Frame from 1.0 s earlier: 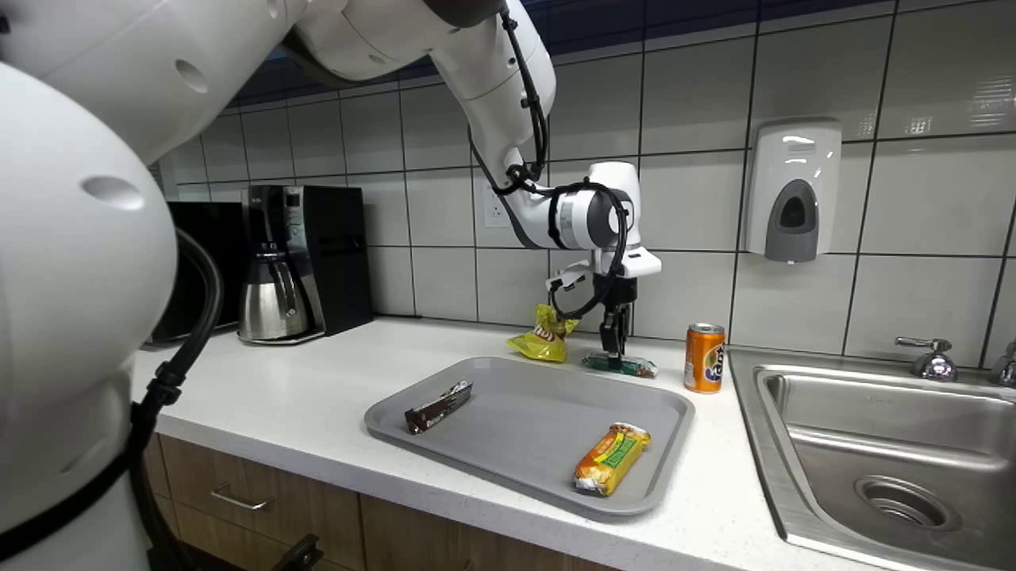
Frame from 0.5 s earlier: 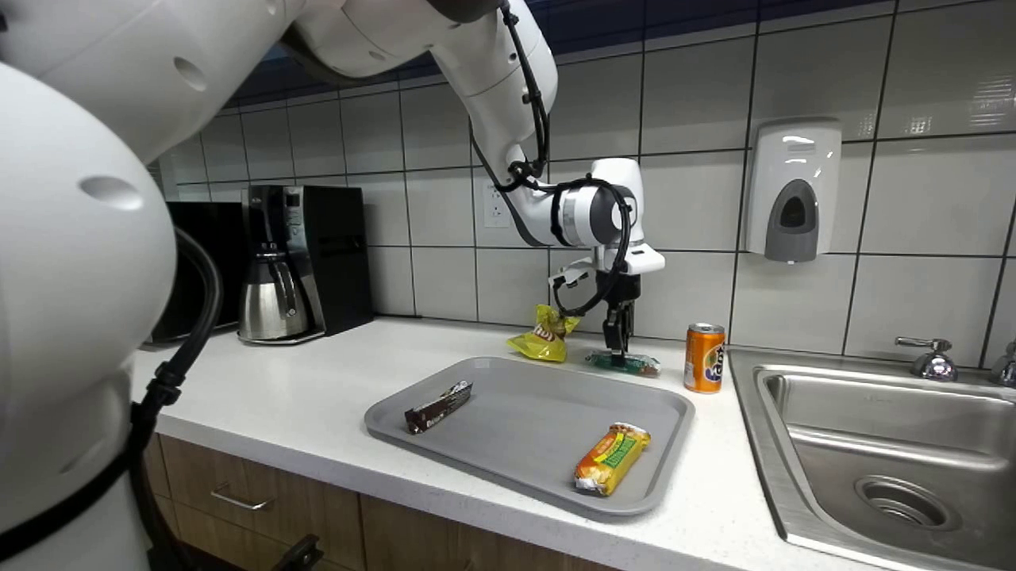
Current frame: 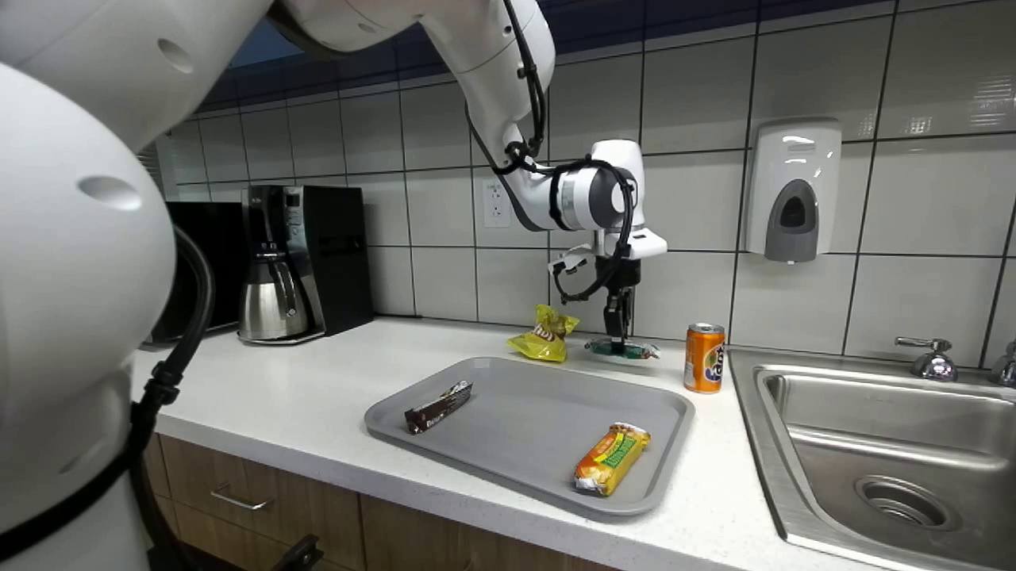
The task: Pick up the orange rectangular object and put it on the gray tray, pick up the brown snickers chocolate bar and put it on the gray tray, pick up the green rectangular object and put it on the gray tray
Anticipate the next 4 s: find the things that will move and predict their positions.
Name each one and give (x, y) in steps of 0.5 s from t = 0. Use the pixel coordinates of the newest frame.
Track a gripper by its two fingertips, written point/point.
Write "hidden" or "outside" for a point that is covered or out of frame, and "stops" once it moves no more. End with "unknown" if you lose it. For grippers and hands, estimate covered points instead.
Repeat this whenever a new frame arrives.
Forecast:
green snack bar: (622, 351) (612, 353) (601, 354) (585, 365) (566, 382) (559, 393) (557, 400) stops
gripper: (620, 354)/(621, 347) (612, 353)/(612, 347) (600, 356)/(599, 350) (580, 368)/(578, 361) (562, 388)/(560, 380) (559, 389)/(554, 376) (564, 377)/(548, 356) (563, 361)/(531, 344) (556, 351)/(517, 334)

